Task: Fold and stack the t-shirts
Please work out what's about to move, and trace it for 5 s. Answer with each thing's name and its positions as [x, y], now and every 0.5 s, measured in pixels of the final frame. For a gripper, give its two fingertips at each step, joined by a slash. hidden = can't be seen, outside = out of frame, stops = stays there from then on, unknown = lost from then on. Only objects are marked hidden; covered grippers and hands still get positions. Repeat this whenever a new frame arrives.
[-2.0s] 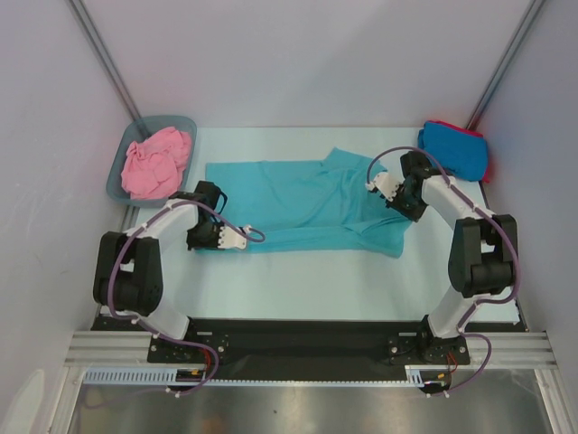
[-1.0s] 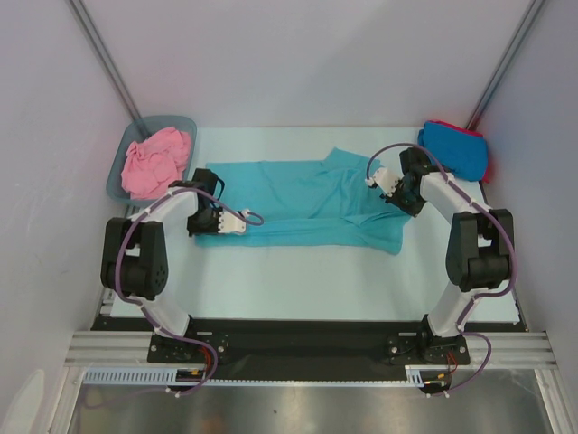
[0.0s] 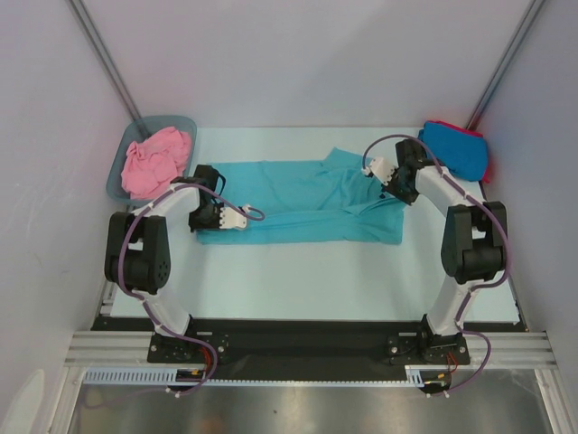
robot's left gripper: [199, 229]/[199, 229] [199, 230]/[199, 230] [199, 230]/[199, 230] [195, 216]/[193, 243] [193, 170]/[204, 195] [203, 158]/[215, 182] [212, 153]/[223, 177] [210, 145]/[218, 170] [209, 142]/[215, 167] [216, 141]/[224, 165] [217, 131]/[227, 156]
robot's right gripper: [408, 199]/[408, 199] [402, 196]/[402, 196] [398, 195]/[398, 195] [400, 213]/[408, 196] [395, 158]/[395, 158] [380, 171]/[380, 171] [374, 173]/[374, 173] [384, 169]/[384, 169] [388, 167]/[388, 166] [369, 151]/[370, 149] [357, 147]/[357, 146]

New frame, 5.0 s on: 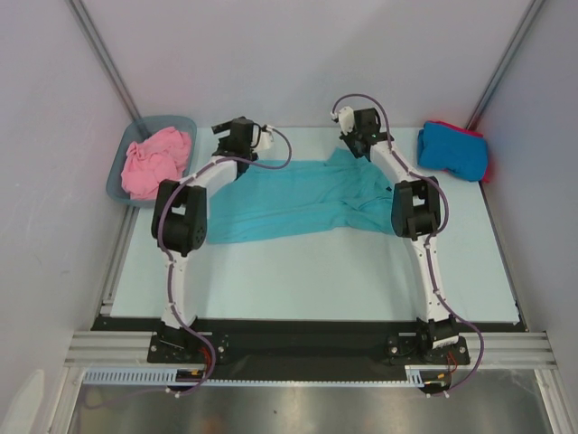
robot's left gripper: [216, 129]/[226, 154] [210, 122]/[222, 147] [210, 121]/[221, 147] [205, 123]/[218, 148] [204, 125]/[216, 151] [208, 125]/[220, 151] [211, 125]/[222, 151] [211, 124]/[222, 150] [215, 124]/[226, 151] stops
robot's right gripper: [357, 149]/[357, 148] [356, 153]/[357, 152] [357, 157]/[358, 156] [361, 150]/[361, 150] [352, 147]/[353, 145] [348, 163]/[360, 152] [365, 163]/[372, 158] [367, 161]/[367, 161] [363, 147]/[363, 147] [366, 121]/[366, 121] [361, 130]/[361, 130]

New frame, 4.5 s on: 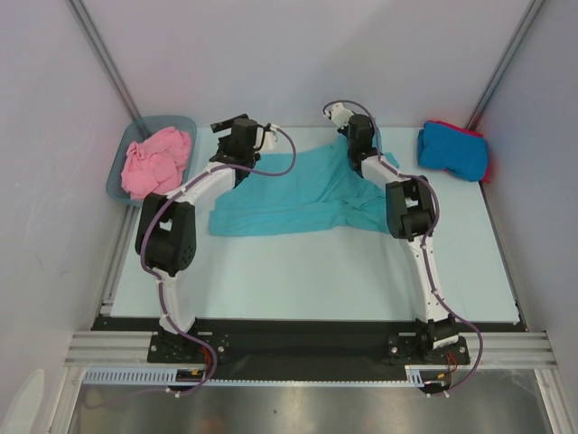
robot's left gripper: [215, 125]/[226, 152] [217, 126]/[227, 152] [219, 127]/[229, 154] [221, 128]/[231, 155] [221, 128]/[231, 155] [222, 136]/[231, 163] [225, 158]/[231, 185] [213, 137]/[222, 162] [221, 149]/[228, 175] [222, 150]/[227, 176] [219, 148]/[221, 174]
robot's right gripper: [366, 121]/[366, 121] [361, 129]/[361, 129] [346, 120]/[346, 120] [327, 124]/[327, 124] [333, 138]/[345, 119] [402, 129]/[427, 115] [404, 166]/[404, 165] [399, 177]/[399, 177] [389, 178]/[389, 178] [383, 168]/[383, 168] [388, 164]/[388, 164]

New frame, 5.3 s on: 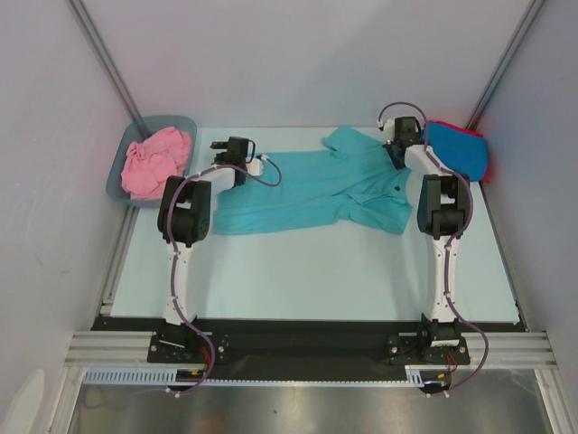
robot's left gripper: [212, 149]/[214, 174] [206, 146]/[209, 171] [202, 144]/[206, 172] [221, 182]/[219, 210] [230, 176]/[231, 203] [219, 190]/[226, 214] [218, 197]/[225, 218] [214, 197]/[221, 216] [215, 198]/[221, 213] [220, 209]/[223, 217] [222, 214]/[222, 214]
robot's right gripper: [405, 164]/[405, 164] [402, 170]/[415, 162] [395, 170]/[407, 161] [395, 203]/[405, 193] [396, 199]/[406, 190] stops

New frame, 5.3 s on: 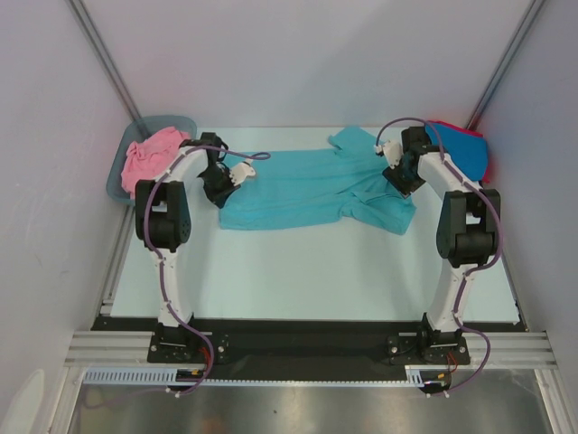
robot's right gripper: [404, 196]/[414, 187] [395, 196]/[403, 189] [394, 193]/[401, 187] [391, 193]/[398, 188] [386, 197]/[395, 191] [384, 198]/[393, 191] [385, 198]/[387, 196] [383, 195]/[383, 195] [374, 214]/[374, 214] [367, 242]/[373, 233] [378, 224]/[380, 223]

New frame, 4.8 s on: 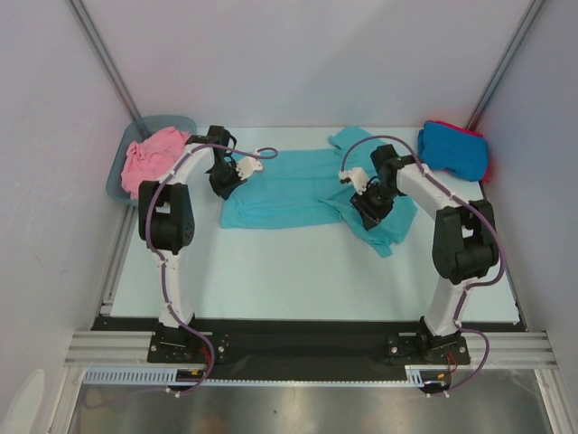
robot's right gripper: [366, 229]/[372, 223] [382, 239]/[384, 238] [389, 263]/[392, 262] [392, 256]/[397, 254] [391, 253]/[397, 251] [384, 253]/[387, 252] [387, 252]/[387, 252] [404, 213]/[404, 213] [407, 214]/[409, 213] [406, 229]/[409, 226] [405, 245]/[410, 239]

